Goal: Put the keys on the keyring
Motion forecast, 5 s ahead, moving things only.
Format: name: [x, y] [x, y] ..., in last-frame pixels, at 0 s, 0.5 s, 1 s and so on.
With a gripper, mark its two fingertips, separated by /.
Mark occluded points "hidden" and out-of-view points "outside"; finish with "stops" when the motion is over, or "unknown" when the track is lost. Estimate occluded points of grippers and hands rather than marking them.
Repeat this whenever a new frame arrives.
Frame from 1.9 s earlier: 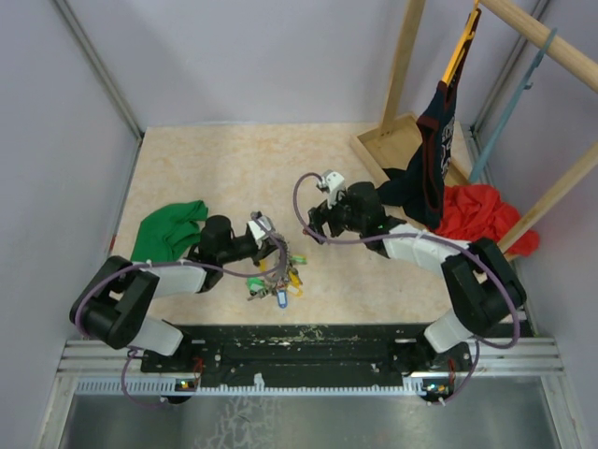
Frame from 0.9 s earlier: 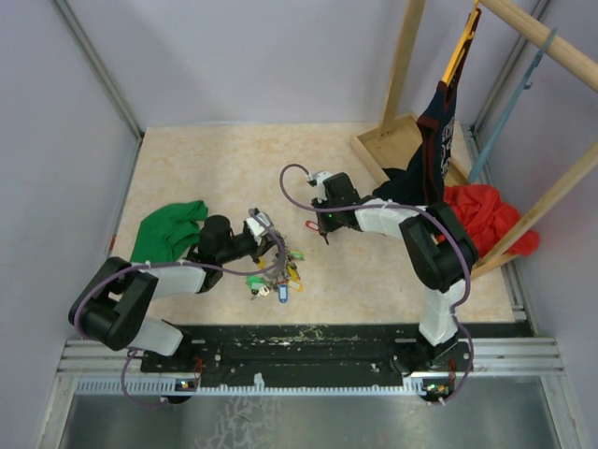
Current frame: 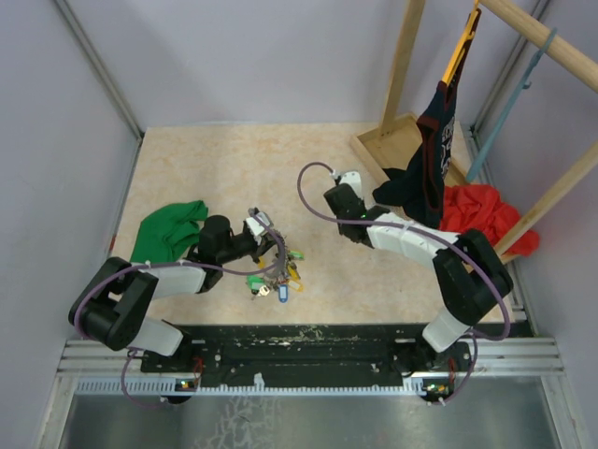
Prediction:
key with red tag: hidden hidden hidden [337, 250] [345, 257] [351, 263] hidden hidden hidden hidden hidden
robot's right gripper: [351, 222]/[352, 222] [328, 246]/[336, 246] [327, 241]/[345, 235] [326, 240]/[343, 233] [345, 255]/[362, 250] [347, 258]/[363, 252] [347, 274]/[361, 268] [337, 270]/[351, 264] [323, 255]/[336, 249] [332, 256]/[338, 252] [332, 256]/[336, 254]

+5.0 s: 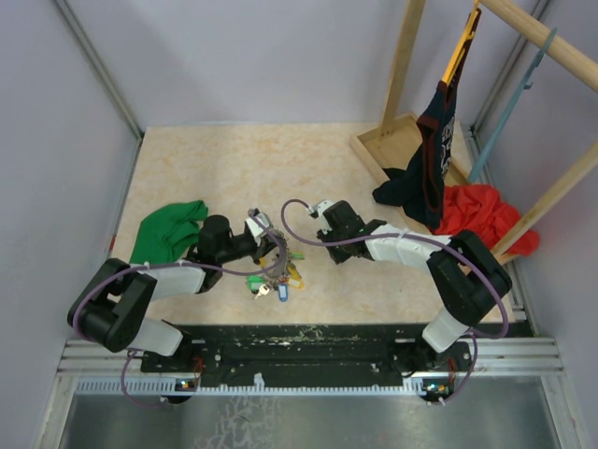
key with red tag: hidden hidden hidden hidden [328, 248] [327, 241] [318, 245] [310, 248] [307, 250] stops
robot's left gripper: [284, 241]/[284, 241] [284, 241]/[284, 241] [284, 241]/[284, 241] [284, 241]/[284, 241] [287, 243]/[287, 243] [291, 248]/[291, 248] stops
robot's right gripper: [332, 256]/[336, 253] [332, 255]/[334, 254] [332, 256]/[335, 254] [334, 255]/[335, 254] [332, 243]/[333, 242] [327, 236]/[327, 235] [316, 248]/[316, 247] [308, 244]/[308, 243] [305, 245]/[305, 244] stops

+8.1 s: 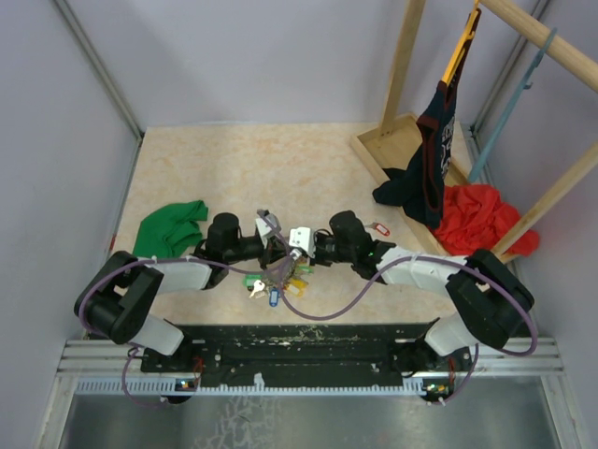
robot's left gripper: [295, 251]/[295, 251] [293, 247]/[293, 247] [289, 245]/[289, 245] [284, 240]/[286, 243] [289, 247]/[292, 254] [295, 251]/[296, 256] [298, 251]/[298, 253] [297, 250]/[297, 250] [293, 247]/[293, 247] [291, 248]/[291, 248] [286, 246]/[289, 252]

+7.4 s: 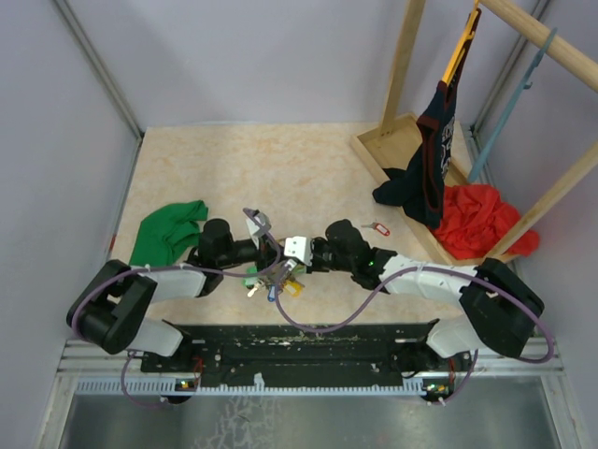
robot's left gripper: [293, 254]/[293, 254] [293, 254]/[293, 254] [291, 253]/[291, 253] [290, 262]/[290, 262] [290, 266]/[290, 266] [291, 268]/[291, 268] [291, 267]/[291, 267] [291, 263]/[291, 267] [284, 253]/[286, 260] [289, 255]/[290, 258] [290, 257]/[290, 257]
robot's right gripper: [300, 254]/[300, 253] [297, 259]/[297, 258] [307, 272]/[309, 262] [302, 254]/[303, 246] [298, 257]/[298, 250] [297, 263]/[297, 256] [295, 261]/[295, 259] [294, 259]/[294, 258] [293, 255]/[293, 254] stops

